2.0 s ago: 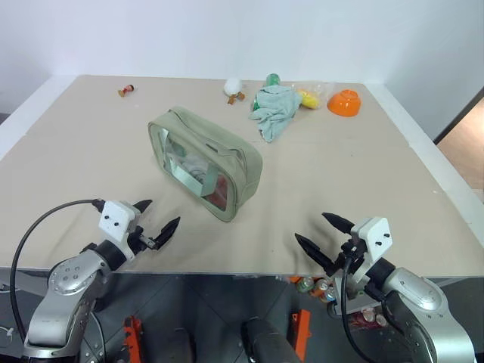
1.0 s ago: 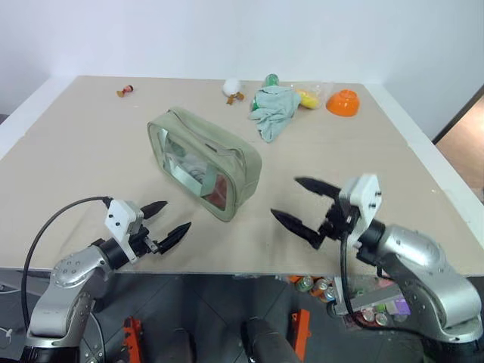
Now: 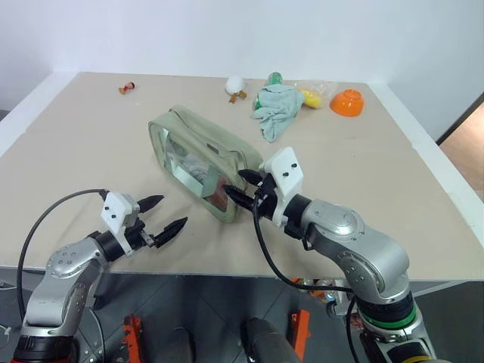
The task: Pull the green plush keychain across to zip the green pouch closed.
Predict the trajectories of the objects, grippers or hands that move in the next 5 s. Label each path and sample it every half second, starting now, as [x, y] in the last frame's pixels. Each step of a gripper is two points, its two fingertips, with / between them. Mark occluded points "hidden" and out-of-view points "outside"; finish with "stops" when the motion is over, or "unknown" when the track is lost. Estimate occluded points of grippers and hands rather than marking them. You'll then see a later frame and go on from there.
green zippered pouch: [206, 163] [210, 163] [236, 166] [244, 168] [242, 167] [241, 166] [243, 168] stops
green plush keychain: hidden hidden [172, 160] [177, 161] [177, 161] [176, 161] [178, 159] [179, 157] [177, 155] [175, 146] [221, 94]
left gripper: [164, 196]/[188, 217] [165, 194]/[189, 215] [169, 194]/[192, 216] [168, 189]/[191, 210] [163, 178]/[187, 200] [157, 175]/[183, 196] [155, 162]/[181, 176] [161, 153]/[180, 165] [169, 147]/[178, 155] [171, 141]/[175, 144] [216, 77]/[219, 87]
right gripper: [237, 172]/[222, 186] [247, 169]/[240, 175] [298, 156]/[291, 163] [305, 158]/[296, 169] [313, 147]/[301, 163] [304, 153]/[299, 158] [307, 157]/[302, 162] [309, 159]/[304, 164] stops

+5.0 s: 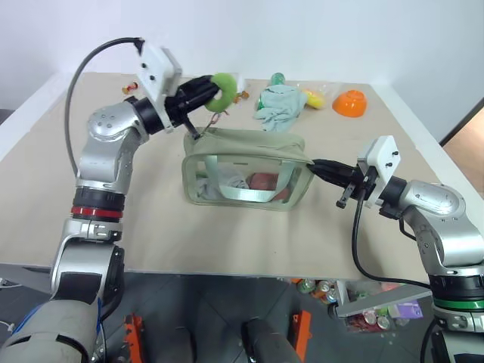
green plush keychain: [221, 94] [234, 113] [236, 124] [237, 131] [237, 131] [238, 130] [239, 128] [241, 127] [243, 126] [264, 134] [303, 149]
left gripper: [216, 77]/[219, 87] [218, 93]/[225, 111] [204, 98]/[216, 128] [186, 116]/[203, 148] [187, 144]/[207, 171] [192, 152]/[205, 168] [197, 155]/[201, 160] [198, 155]/[203, 159] stops
right gripper: [311, 160]/[306, 165] [310, 160]/[306, 164] [310, 159]/[305, 164] [309, 159]/[305, 164] [309, 159]/[305, 165] [311, 159]/[303, 168] [313, 158]/[299, 174] [287, 139]/[272, 152] [261, 120]/[244, 131] [274, 131]/[264, 139] [311, 147]/[303, 153]

